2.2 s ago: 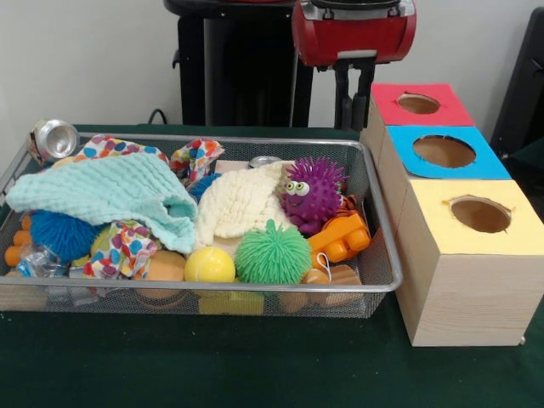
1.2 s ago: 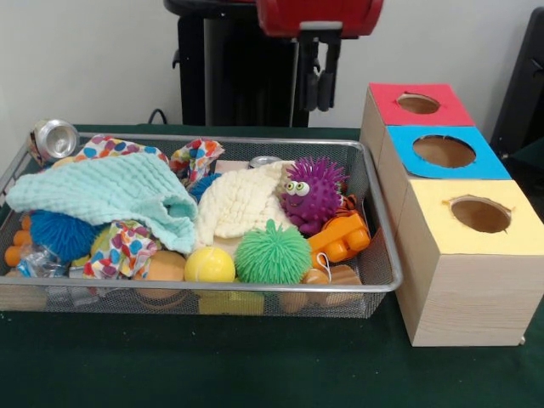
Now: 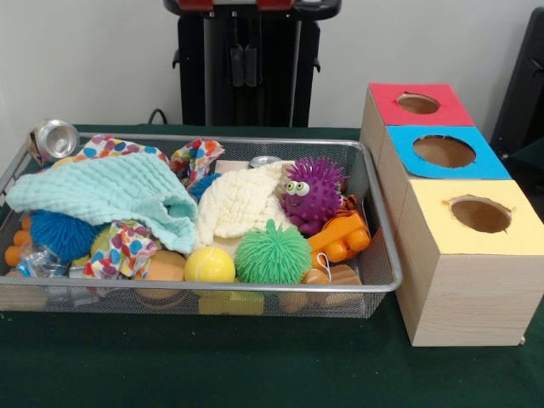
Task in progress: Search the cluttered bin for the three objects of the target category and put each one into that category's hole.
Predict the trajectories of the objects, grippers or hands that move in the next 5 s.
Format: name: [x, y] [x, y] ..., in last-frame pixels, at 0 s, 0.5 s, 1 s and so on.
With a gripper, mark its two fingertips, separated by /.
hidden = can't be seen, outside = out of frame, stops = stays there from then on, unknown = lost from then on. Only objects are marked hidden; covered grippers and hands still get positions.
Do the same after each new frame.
gripper: [238, 84]/[238, 84] [216, 84]/[216, 84] [158, 85]/[158, 85] [110, 98]/[110, 98] [84, 122]/[84, 122] [84, 138]/[84, 138] [94, 177]/[94, 177] [81, 198]/[81, 198] [80, 201]/[80, 201] [77, 208]/[77, 208] [85, 200]/[85, 200]

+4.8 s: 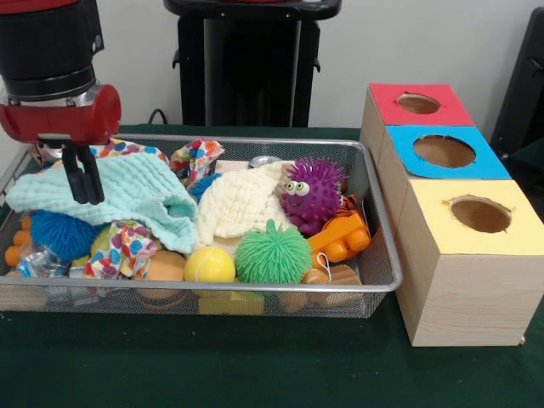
gripper: [83, 204]/[83, 204] [78, 190]/[78, 190] [47, 176]/[47, 176] [15, 171]/[15, 171] [9, 185]/[9, 185] [21, 204]/[21, 204] [40, 214]/[40, 214] [49, 222]/[49, 222] [55, 233]/[55, 233] [61, 243]/[61, 243] [56, 246]/[56, 246]

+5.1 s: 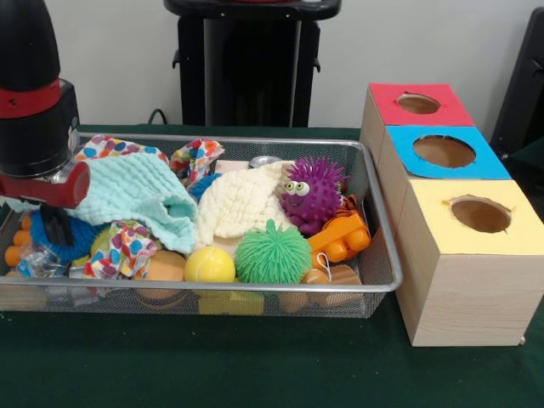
gripper: [55, 246]/[55, 246] [69, 248]/[42, 243] [70, 248]/[39, 243] [50, 252]/[20, 247] [19, 253]/outside [17, 259]/outside [22, 266]/outside [23, 266]/outside [24, 258]/outside [16, 249]/outside [16, 247]/outside

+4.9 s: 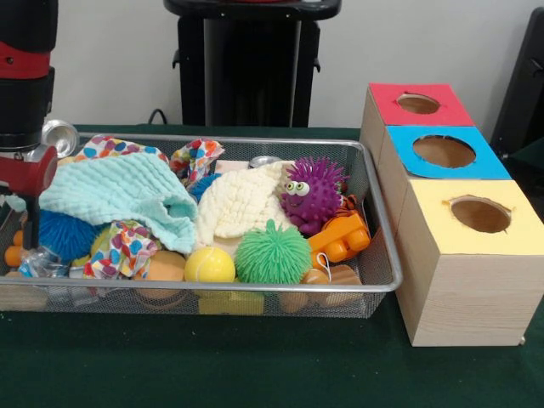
gripper: [16, 248]/outside [23, 246]/outside [35, 243]/outside [41, 249]/[3, 244] [61, 268]/[26, 263] [67, 273]/[32, 268] [67, 273]/[32, 268] [63, 259]/[28, 254] [58, 244]/[23, 239] [59, 244]/[25, 239] [62, 239]/[30, 235]

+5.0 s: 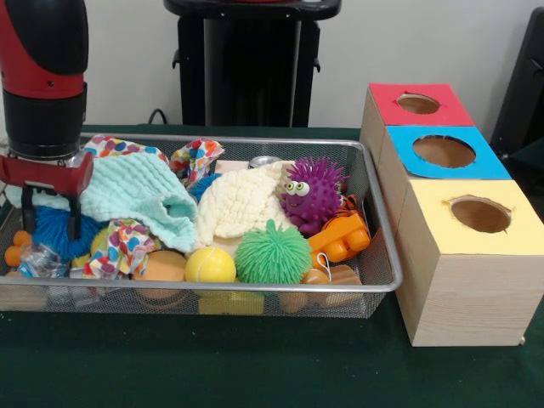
gripper: [62, 239]/[30, 235] [64, 238]/[33, 233] [62, 239]/[30, 235] [65, 240]/[33, 236] [69, 238]/[37, 234] [74, 231]/[42, 227] [75, 228]/[43, 224] [77, 229]/[45, 225] [83, 226]/[52, 222] [82, 230]/[51, 226] [69, 238]/[38, 234]

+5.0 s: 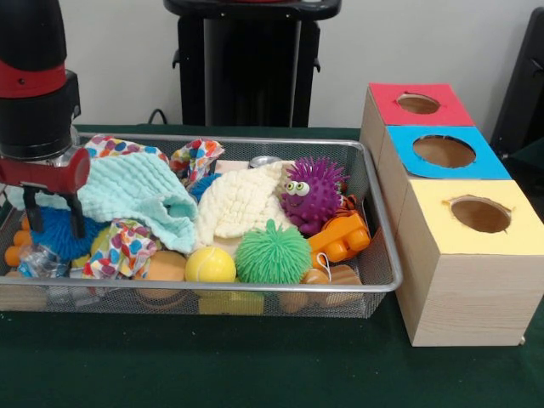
crumpled clear plastic bottle: [44, 265] [44, 265] [46, 268] [40, 274] [33, 276] [30, 277] [32, 278] [32, 278] [31, 279] [23, 276] [26, 275]
blue spiky rubber ball: [65, 230] [65, 230] [67, 234] [61, 237] [59, 240] [58, 240] [58, 239] [59, 239] [60, 239] stops
gripper: [69, 238]/[38, 234] [60, 240]/[29, 236] [71, 252]/[41, 248] [52, 266]/[21, 261] [38, 278]/[8, 273] [34, 283]/[3, 278] [15, 286]/[15, 286] [12, 291]/[12, 291] [18, 293]/[5, 290] [29, 294]/outside [34, 293]/[2, 288]

